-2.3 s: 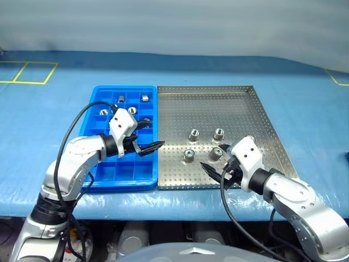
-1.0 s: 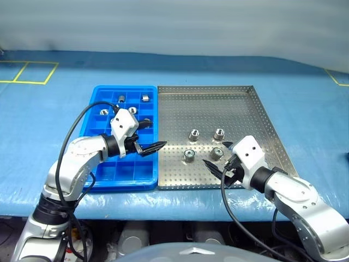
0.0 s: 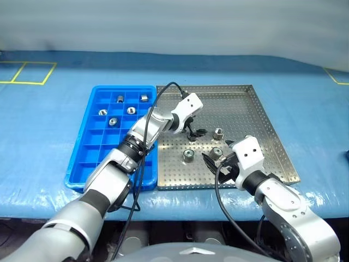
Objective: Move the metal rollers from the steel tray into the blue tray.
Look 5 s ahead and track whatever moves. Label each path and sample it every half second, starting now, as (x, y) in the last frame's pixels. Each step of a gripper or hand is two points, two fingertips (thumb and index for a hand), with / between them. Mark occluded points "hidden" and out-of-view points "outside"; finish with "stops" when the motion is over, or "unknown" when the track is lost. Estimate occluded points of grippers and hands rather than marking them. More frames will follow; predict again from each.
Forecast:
metal roller: (193, 136) (190, 135) (178, 113) (138, 109) (115, 121) (111, 131) hidden (96, 135) (94, 137) (94, 137) (101, 134)
metal roller: (188, 156) (186, 155) (185, 155) hidden hidden hidden (197, 157) (191, 156) (186, 158) (181, 136) (167, 126)
metal roller: (218, 134) (215, 133) hidden (227, 138) (228, 138) (230, 139) hidden (218, 134) (216, 133) (216, 132) (222, 134)
metal roller: (248, 140) (245, 138) (244, 138) (252, 143) (258, 147) (260, 148) (259, 147) (252, 142) (245, 139) (246, 139) (252, 143)
metal roller: hidden hidden hidden hidden hidden hidden (255, 162) hidden hidden (244, 156) (249, 159)
left gripper: (195, 117)/(208, 131) (192, 126)/(200, 137) (181, 106)/(190, 115) (140, 102)/(150, 107) (114, 117)/(123, 118) (110, 127)/(118, 128) (151, 107)/(170, 121) (185, 127)/(194, 148) (191, 149)/(194, 165) (186, 131)/(191, 142) (171, 120)/(179, 129)
right gripper: (201, 153)/(225, 141) (203, 152)/(227, 140) (192, 147)/(215, 133) (172, 147)/(189, 127) (162, 150)/(177, 128) (161, 152)/(177, 130) (184, 154)/(202, 135) (197, 159)/(218, 143) (202, 160)/(224, 145) (190, 154)/(210, 137) (176, 154)/(194, 133)

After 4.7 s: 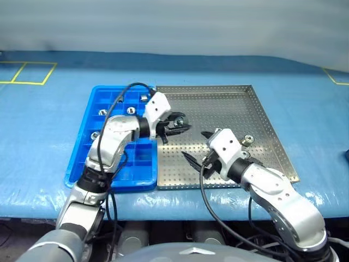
metal roller: (95, 136) (104, 132) (113, 129) (118, 126) hidden hidden (99, 134) (92, 138) (91, 138) (91, 138) hidden
metal roller: (179, 121) (159, 129) (138, 138) (127, 143) (124, 148) (120, 151) hidden (108, 158) (106, 159) (106, 159) hidden
metal roller: hidden hidden hidden hidden hidden hidden (218, 155) (213, 152) (215, 148) (201, 125) (150, 119)
metal roller: (218, 132) (226, 136) (234, 140) (237, 142) (233, 140) (230, 139) (221, 135) (215, 132) (214, 132) hidden hidden
metal roller: (248, 140) (256, 145) (264, 150) (268, 153) (263, 150) (260, 147) (252, 142) (244, 138) (243, 138) (246, 140) (260, 148)
metal roller: (244, 156) (252, 161) (259, 166) (263, 168) (260, 165) hidden hidden (240, 154) (239, 154) (242, 155) (255, 163)
left gripper: (185, 115)/(191, 126) (162, 123)/(170, 132) (139, 131)/(149, 137) (125, 135)/(139, 140) (124, 126)/(148, 138) (152, 108)/(172, 122) (198, 116)/(213, 135) (212, 137)/(222, 156) (215, 143)/(220, 155) (200, 120)/(209, 130) (147, 115)/(159, 124)
right gripper: (182, 152)/(201, 133) (173, 155)/(189, 134) (164, 158)/(178, 135) (159, 159)/(172, 135) (163, 158)/(177, 135) (177, 155)/(194, 135) (207, 161)/(229, 147) (215, 167)/(240, 156) (214, 164)/(239, 154) (198, 157)/(220, 141) (168, 156)/(182, 133)

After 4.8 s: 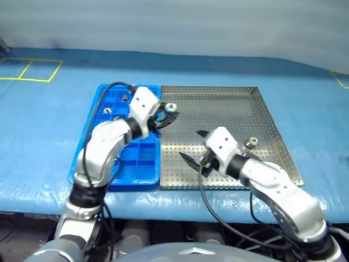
metal roller: hidden (120, 126) (137, 121) (147, 119) (146, 119) (139, 120) (117, 128) (95, 135) (97, 134) (102, 132) (116, 127)
metal roller: hidden (131, 147) (146, 144) (154, 142) (153, 142) (147, 144) (129, 150) (111, 156) (111, 155) hidden hidden
metal roller: (170, 108) (121, 136) (120, 138) (122, 139) (126, 143) (122, 151) (104, 162) (86, 172) (87, 172) (91, 169) (95, 166)
metal roller: hidden (242, 144) (259, 154) (268, 160) (268, 159) (261, 155) (239, 144) (218, 133) (217, 133) hidden hidden
metal roller: (252, 142) (272, 156) (291, 171) (301, 179) (300, 178) (293, 172) (270, 156) (248, 139) (249, 140) (254, 143) (268, 152)
metal roller: (248, 158) (267, 171) (282, 186) (291, 194) (291, 193) (289, 190) hidden hidden (245, 155) (250, 159) (262, 168)
left gripper: (169, 103)/(179, 113) (113, 133)/(129, 140) (113, 134)/(128, 141) (115, 135)/(130, 142) (121, 127)/(138, 136) (133, 111)/(154, 123) (153, 120)/(174, 133) (174, 128)/(194, 142) (171, 126)/(193, 139) (154, 126)/(177, 135) (126, 129)/(151, 134)
right gripper: (179, 152)/(196, 132) (150, 162)/(160, 135) (149, 165)/(159, 138) (150, 166)/(160, 140) (154, 163)/(165, 138) (169, 153)/(184, 132) (189, 140)/(209, 129) (209, 127)/(233, 126) (210, 131)/(226, 129) (194, 121)/(206, 117) (167, 112)/(179, 106)

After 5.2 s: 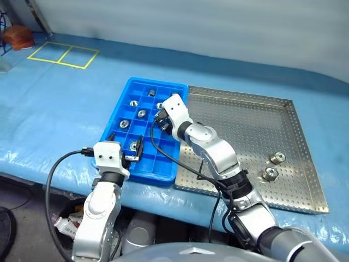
metal roller: (124, 124) (152, 118) (155, 118) (155, 118) (147, 119) (101, 133) (95, 136) stops
metal roller: (134, 146) (158, 141) (161, 141) (161, 141) (154, 142) (115, 154) (110, 157) stops
metal roller: hidden (134, 146) (136, 146) (137, 146) hidden (91, 170) (85, 174) stops
metal roller: hidden hidden hidden (181, 130) (173, 130) (133, 136) (128, 139) stops
metal roller: (278, 158) (308, 185) (311, 188) (311, 188) (303, 179) hidden (245, 138) (245, 138) hidden hidden hidden
metal roller: (270, 174) (296, 199) (299, 202) (299, 202) (292, 194) (249, 160) (242, 155) (241, 154) (241, 154) (242, 154) hidden
left gripper: (115, 133)/(141, 135) (112, 134)/(140, 136) (117, 131)/(145, 134) (122, 129)/(148, 133) (134, 125)/(158, 133) (162, 123)/(185, 135) (167, 124)/(189, 137) (166, 126)/(189, 138) stops
right gripper: (158, 113)/(168, 107) (161, 118)/(171, 112) (171, 121)/(181, 114) (177, 130)/(189, 121) (188, 120)/(205, 110) (231, 125)/(256, 122) (237, 128)/(262, 130) (236, 126)/(260, 129) (242, 129)/(256, 134) (240, 130)/(254, 134) (237, 114)/(250, 115)

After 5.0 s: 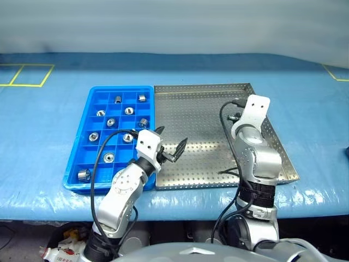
metal roller: (94, 137) (102, 133) (115, 128) (126, 124) (131, 122) (125, 125) (97, 135) (93, 138) (93, 138) (97, 136) (101, 134)
metal roller: (109, 158) (111, 156) hidden (136, 146) (140, 145) hidden (110, 156) (107, 158) (107, 158) (110, 157) (114, 154)
metal roller: (84, 175) (90, 170) (96, 166) hidden hidden (109, 158) (85, 174) (82, 176) (82, 176) (85, 174) (89, 171)
metal roller: (128, 138) hidden (147, 133) (157, 131) (161, 131) (154, 132) (129, 136) (127, 138) (127, 138) (129, 137) (133, 136)
metal roller: hidden hidden (263, 168) (272, 176) (277, 180) hidden hidden (240, 154) (240, 154) (239, 153) (221, 134)
left gripper: (164, 126)/(188, 138) (139, 124)/(163, 131) (118, 130)/(145, 135) (115, 134)/(142, 138) (120, 130)/(148, 135) (137, 127)/(163, 136) (161, 125)/(185, 139) (167, 126)/(190, 141) (167, 128)/(189, 144) (165, 129)/(188, 144) (152, 125)/(176, 136)
right gripper: (237, 114)/(250, 115) (195, 108)/(208, 105) (166, 116)/(177, 109) (161, 132)/(172, 124) (166, 146)/(178, 137) (180, 129)/(201, 118) (221, 135)/(246, 133) (228, 150)/(254, 146) (232, 153)/(250, 150) (232, 153)/(247, 150) (213, 136)/(225, 128)

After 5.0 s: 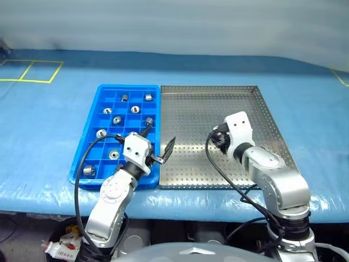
metal roller: (101, 134) (118, 127) (138, 123) (160, 120) (167, 118) (164, 119) (159, 119) (157, 120) stops
metal roller: (114, 154) (128, 148) (145, 146) (164, 143) (171, 142) (168, 142) (164, 142) (161, 142) (160, 141) (178, 122) hidden
metal roller: (89, 171) hidden hidden (147, 145) (146, 145) (143, 145) (139, 146) (137, 147) stops
metal roller: (133, 136) (148, 133) (167, 133) (187, 133) (193, 134) (189, 133) (202, 138) (227, 146) hidden hidden hidden
metal roller: (221, 134) (179, 129) (172, 138) (170, 148) (174, 156) (175, 160) (170, 159) stops
left gripper: (152, 125)/(176, 136) (117, 134)/(143, 140) (117, 139)/(144, 146) (120, 144)/(146, 153) (124, 147)/(148, 158) (129, 147)/(152, 159) (131, 146)/(153, 159) (131, 146)/(153, 158) (130, 147)/(152, 159) stops
right gripper: (213, 136)/(225, 128) (173, 134)/(184, 123) (167, 144)/(178, 132) (165, 155)/(176, 142) (168, 162)/(179, 146) (171, 164)/(183, 143) stops
human hand: outside outside outside outside outside (199, 135)/(195, 128) (203, 141)/(200, 132) (213, 147)/(212, 139) (173, 142)/(174, 136) (178, 120)/(177, 115) (281, 192)/(276, 182)

